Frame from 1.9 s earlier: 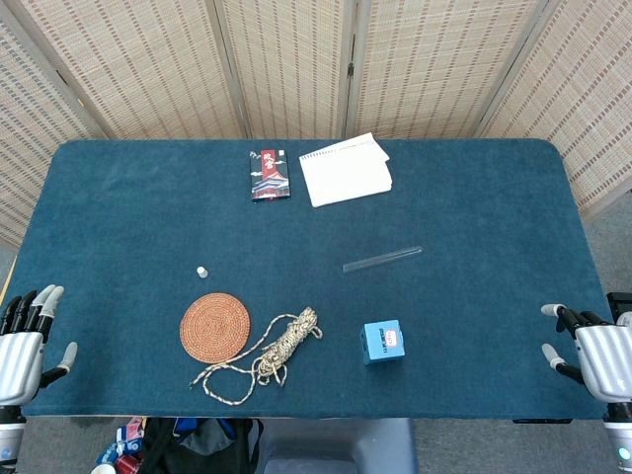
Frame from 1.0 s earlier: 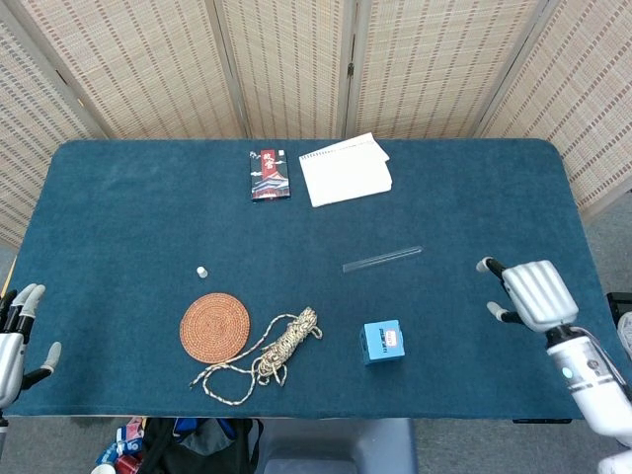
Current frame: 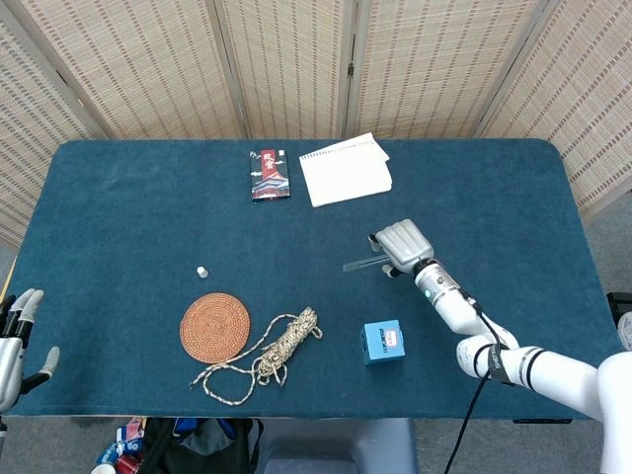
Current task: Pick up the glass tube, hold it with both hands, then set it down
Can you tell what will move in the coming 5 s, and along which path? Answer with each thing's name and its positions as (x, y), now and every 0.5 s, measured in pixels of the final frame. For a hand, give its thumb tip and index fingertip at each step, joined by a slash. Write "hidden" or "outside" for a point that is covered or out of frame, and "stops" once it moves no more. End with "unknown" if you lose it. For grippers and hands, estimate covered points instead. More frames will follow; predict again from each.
clear glass tube: (382, 259) (382, 259) (382, 259) (382, 258) (380, 256) (400, 241) (438, 245) (446, 257) (450, 261) stops
left robot hand: (56, 349)/(41, 291) (56, 351)/(42, 293) (56, 353)/(41, 295) (58, 350)/(44, 293) (61, 335)/(49, 278) (100, 288)/(102, 241) (151, 285)/(166, 251) (184, 293)/(205, 263) (195, 302)/(215, 272) (183, 302)/(204, 272) (183, 303)/(203, 273)
right robot hand: (385, 268)/(375, 248) (381, 268)/(371, 251) (379, 267)/(369, 253) (377, 266)/(369, 254) (375, 262)/(367, 251) (392, 249)/(386, 236) (427, 255)/(423, 241) (434, 267)/(431, 253) (438, 270)/(436, 256) stops

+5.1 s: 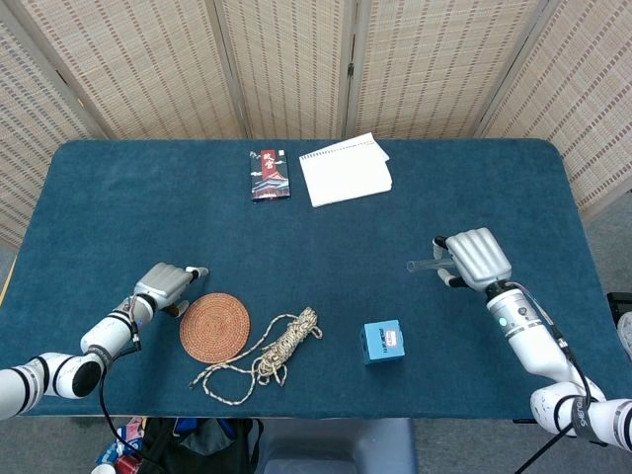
clear glass tube: (452, 263) (455, 263) (454, 263) (456, 263) (456, 263) (456, 264) (457, 264) (458, 264) (457, 264) (457, 264) (439, 262)
small white stopper: (191, 271) (190, 271) (184, 268) (182, 267) (182, 267) (182, 267) (182, 267) (182, 267) (182, 267) (183, 265) (192, 256)
left robot hand: (187, 303)/(206, 273) (182, 303)/(200, 274) (170, 297)/(189, 268) (167, 289)/(184, 257) (177, 278)/(188, 251) (177, 276)/(184, 255) (181, 275)/(184, 258) (182, 271)/(184, 258) (181, 271)/(182, 259) (181, 269)/(182, 259) (190, 261)/(191, 249)
right robot hand: (440, 271)/(437, 257) (442, 271)/(440, 257) (441, 271)/(438, 257) (443, 271)/(440, 257) (443, 271)/(441, 258) (443, 272)/(441, 259) (444, 272)/(442, 259) (445, 272)/(443, 259) (445, 272)/(443, 259) (444, 272)/(443, 259) (425, 270)/(423, 256)

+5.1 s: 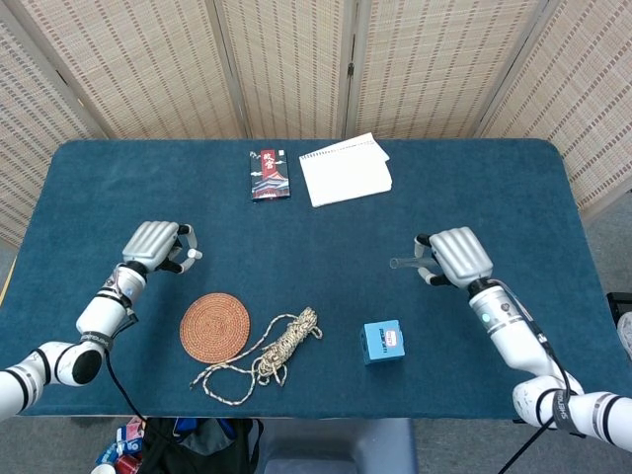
clear glass tube: (434, 262) (383, 262) (346, 260) (330, 261) (329, 268) (324, 271) stops
small white stopper: (195, 254) (220, 247) (254, 248) (275, 246) (285, 253) (291, 260) (292, 260) (291, 260) (291, 261) (292, 263) (296, 261)
left robot hand: (192, 260)/(194, 247) (215, 254)/(218, 239) (248, 256)/(252, 240) (270, 253)/(274, 237) (278, 260)/(285, 244) (285, 266)/(292, 251) (287, 266)/(294, 252) (286, 266)/(293, 252) (285, 267)/(293, 253) (288, 269)/(295, 256) (284, 265)/(302, 242)
right robot hand: (421, 270)/(418, 256) (370, 268)/(367, 253) (334, 264)/(331, 249) (319, 261)/(316, 246) (316, 267)/(313, 252) (312, 272)/(308, 257) stops

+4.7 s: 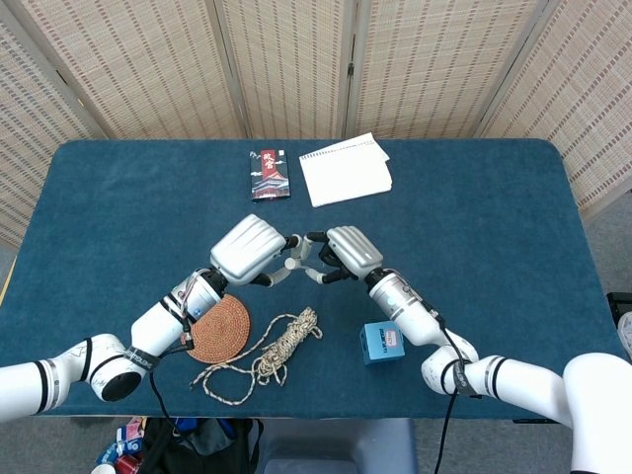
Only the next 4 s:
clear glass tube: (320, 273) (326, 271) (359, 257) (370, 266) (354, 267) stops
small white stopper: (292, 264) (299, 260) (322, 255) (334, 265) (316, 269) (313, 277) (315, 283) stops
left robot hand: (288, 270)/(295, 257) (281, 262)/(306, 232) (242, 255)/(267, 200) (226, 257)/(247, 203) (219, 260)/(240, 206) (220, 268)/(243, 216) (180, 257)/(190, 204) (137, 256)/(135, 200) (91, 282)/(80, 227)
right robot hand: (308, 271)/(303, 257) (313, 271)/(309, 257) (348, 263)/(345, 249) (362, 273)/(359, 261) (349, 274)/(347, 262) (346, 276)/(343, 265) (391, 266)/(386, 249) (446, 266)/(440, 243) (522, 294)/(518, 273)

